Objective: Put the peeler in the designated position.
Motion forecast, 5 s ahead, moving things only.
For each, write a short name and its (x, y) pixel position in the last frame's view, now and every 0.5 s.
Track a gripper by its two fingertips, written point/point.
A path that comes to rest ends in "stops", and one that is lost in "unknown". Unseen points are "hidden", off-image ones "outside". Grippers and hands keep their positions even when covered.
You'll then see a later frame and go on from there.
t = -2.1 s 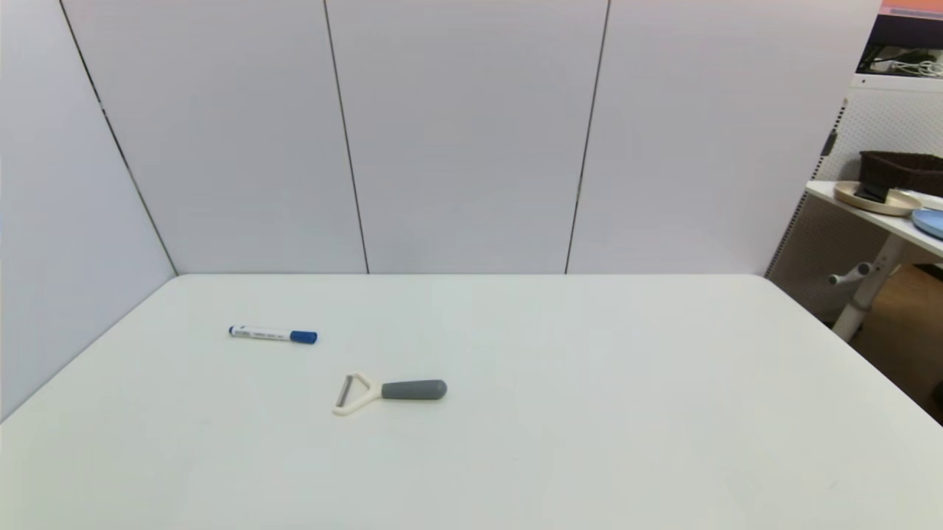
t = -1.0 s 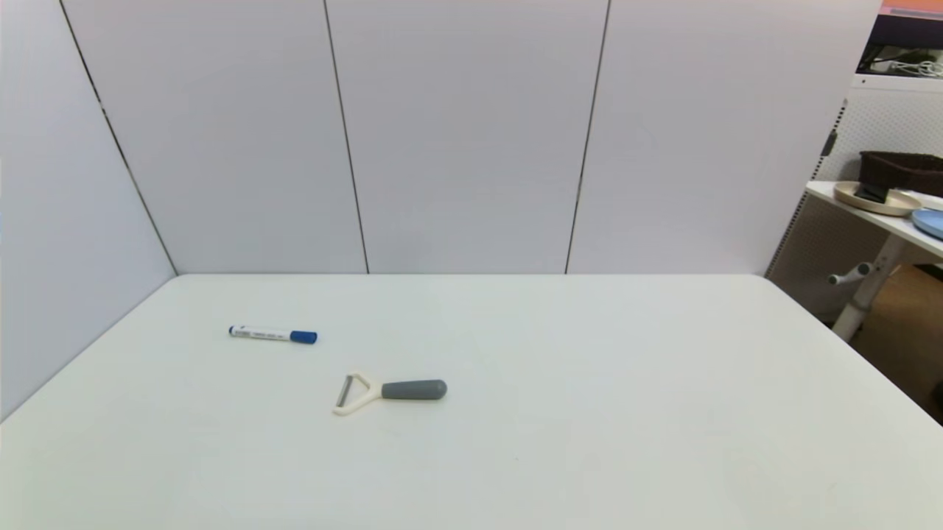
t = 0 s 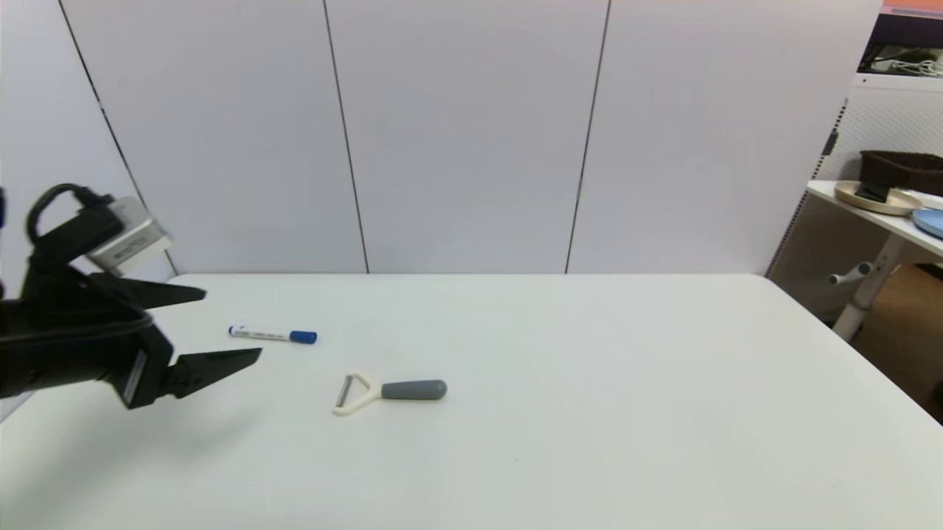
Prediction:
white peeler with grey handle: (390, 392) (390, 392) (390, 392) (390, 392) (390, 392) (390, 392) (390, 392) (393, 392) (377, 376) (320, 304) (294, 276)
robot's left gripper: (200, 299)/(255, 357) (352, 299)/(362, 360) (390, 346)/(387, 409) (403, 365)/(398, 429) (403, 367)/(399, 430) (401, 365)/(397, 427) (401, 365)/(397, 427) (402, 379)/(400, 406) (393, 382)/(393, 391) (327, 293)/(328, 301) (278, 257)/(279, 264)

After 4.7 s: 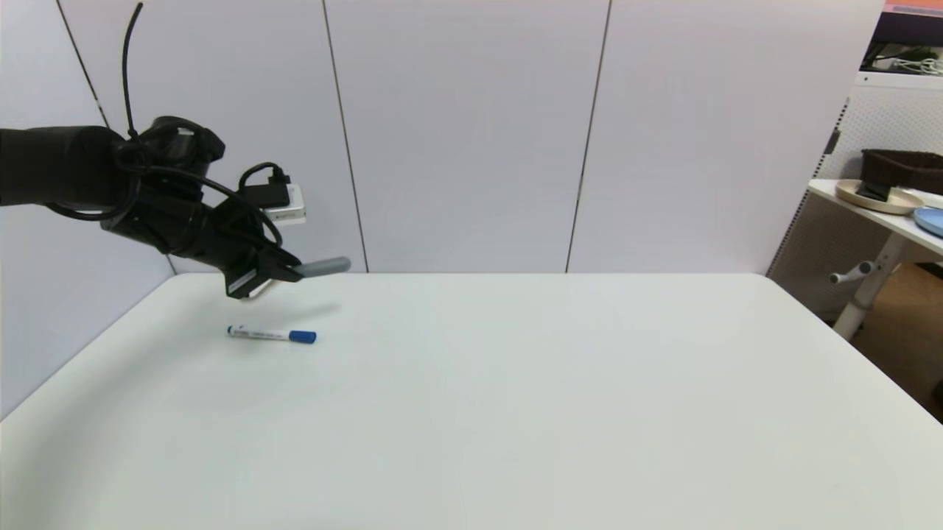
white peeler with grey handle: (298, 274) (293, 278) (289, 283) (289, 293) (289, 298) stops
robot's left gripper: (303, 269)/(304, 276) (282, 261)/(282, 267) (295, 276)/(295, 282) (294, 285)/(294, 292) (296, 292)/(295, 299) (297, 289)/(296, 303) (293, 265)/(291, 301) (247, 231)/(245, 288) (91, 270)/(125, 362) outside outside

